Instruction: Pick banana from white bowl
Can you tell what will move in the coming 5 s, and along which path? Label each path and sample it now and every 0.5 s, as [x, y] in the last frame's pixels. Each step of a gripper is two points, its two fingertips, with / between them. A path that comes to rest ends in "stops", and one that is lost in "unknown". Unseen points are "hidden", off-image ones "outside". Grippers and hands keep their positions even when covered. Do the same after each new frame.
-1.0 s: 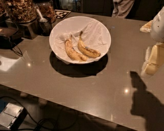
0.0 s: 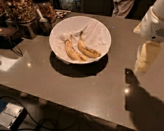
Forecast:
robot gripper: [139, 75]/[137, 67] [130, 71]/[128, 63] [114, 62]/[113, 54] [110, 60]/[110, 53] [103, 57]/[104, 50] [95, 53]/[96, 47] [89, 51]/[91, 45] [87, 49]/[90, 44] [85, 49]/[89, 43] [84, 50]/[89, 45] [83, 51]/[89, 46]

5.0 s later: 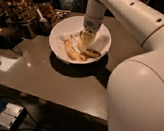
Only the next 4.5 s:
spotted yellow banana: [87, 49] [87, 49] [87, 49] [87, 49] [87, 49] [87, 49] [89, 46] [98, 42] [109, 40] [118, 42]
robot gripper: [83, 51]/[89, 46] [84, 53]/[89, 47] [84, 54]/[89, 48] [84, 55]/[89, 49] [84, 56]/[88, 50] [84, 56]/[87, 51] [88, 52]/[90, 47] [97, 48]/[98, 42] [107, 47]/[107, 39] [116, 50]/[116, 41]

